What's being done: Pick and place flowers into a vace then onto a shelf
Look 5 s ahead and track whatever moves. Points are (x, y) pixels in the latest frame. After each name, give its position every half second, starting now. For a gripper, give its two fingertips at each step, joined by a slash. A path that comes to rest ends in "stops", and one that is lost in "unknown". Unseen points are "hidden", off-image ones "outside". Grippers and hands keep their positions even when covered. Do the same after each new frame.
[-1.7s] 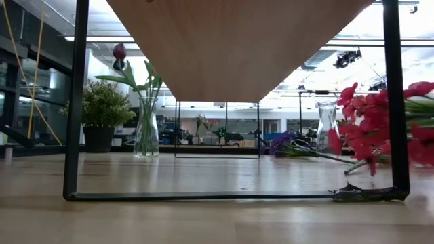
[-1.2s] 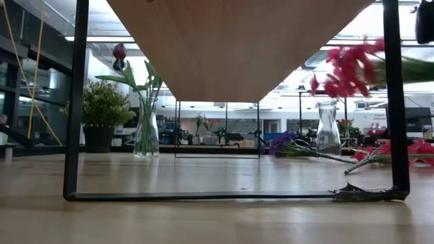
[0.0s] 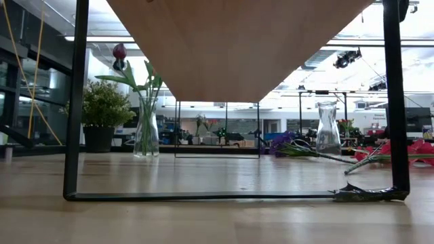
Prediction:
red artificial flower bunch: hidden hidden hidden hidden (352, 12) (344, 18) (329, 25) (316, 31) (315, 40) (317, 53) (318, 61)
robot's right gripper: outside outside outside outside outside outside (318, 22)/(318, 22) (313, 45)/(314, 45) (316, 57)/(316, 57) (317, 69)/(318, 69) (320, 79)/(320, 79)

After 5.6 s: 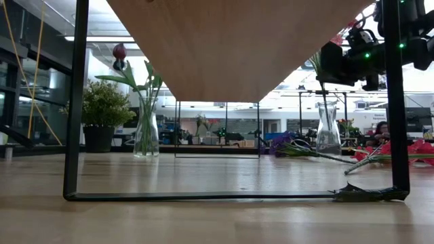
red artificial flower bunch: (319, 64) (318, 81) stops
robot's right gripper: (317, 78)/(320, 80) (314, 77)/(321, 80) (317, 79)/(325, 81) (324, 73)/(332, 75) (334, 62)/(338, 66) (351, 51)/(352, 60) (412, 46)/(410, 67) (414, 29)/(418, 54) (393, 33)/(395, 57) (361, 81)/(369, 93) (344, 112)/(356, 115)

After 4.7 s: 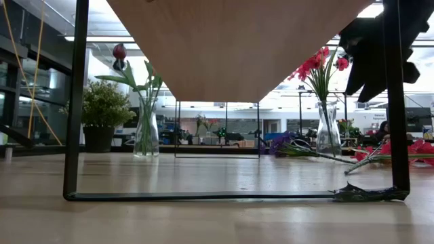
purple artificial flower bunch: (300, 148) (300, 148) (300, 148) (300, 148) (300, 148) (300, 148) (296, 149) (288, 149) (281, 146) (285, 115) (296, 86)
robot's right gripper: (349, 94)/(359, 102) (335, 119)/(347, 121) (330, 135)/(342, 135) (327, 152)/(338, 149) (322, 160)/(332, 158) (320, 161)/(329, 160) (320, 161)/(329, 160) (323, 161)/(327, 161) (321, 149)/(322, 149) (319, 120)/(320, 120) (321, 92)/(321, 92)

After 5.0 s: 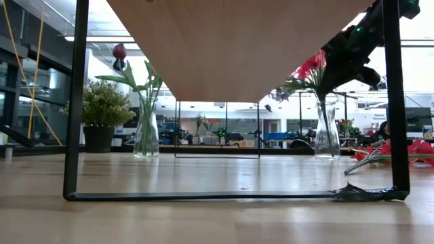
purple artificial flower bunch: (296, 86) (306, 55) hidden hidden hidden (366, 8) (362, 17) (357, 28) (358, 34) (360, 40) (355, 46)
robot's right gripper: (321, 92)/(321, 92) (318, 65)/(318, 66) (313, 14)/(313, 15) outside (350, 13)/(350, 13) (362, 25)/(363, 25) (368, 41)/(368, 41) (351, 62)/(352, 62) (348, 71)/(348, 72) (345, 67)/(346, 68) (338, 73)/(338, 73)

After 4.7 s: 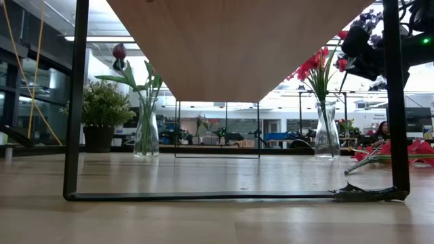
purple artificial flower bunch: (360, 42) (352, 48) (343, 55) (335, 63) (325, 70) (322, 75) (321, 81) (321, 85) stops
robot's right gripper: (344, 70)/(344, 70) (335, 73)/(335, 74) (329, 81)/(330, 81) (325, 87)/(326, 87) (321, 91)/(323, 91) (320, 91)/(322, 92) (320, 91)/(323, 92) (317, 86)/(323, 89) (319, 85)/(327, 88) (318, 82)/(326, 85) (324, 83)/(332, 85)

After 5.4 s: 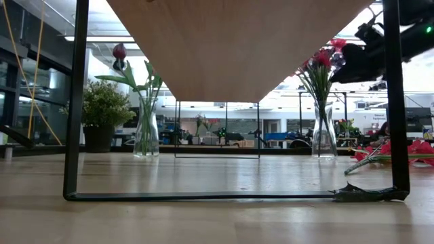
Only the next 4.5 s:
robot's right gripper: (332, 81)/(338, 82) (341, 71)/(347, 73) (336, 66)/(340, 68) (332, 47)/(333, 57) outside outside outside outside outside outside

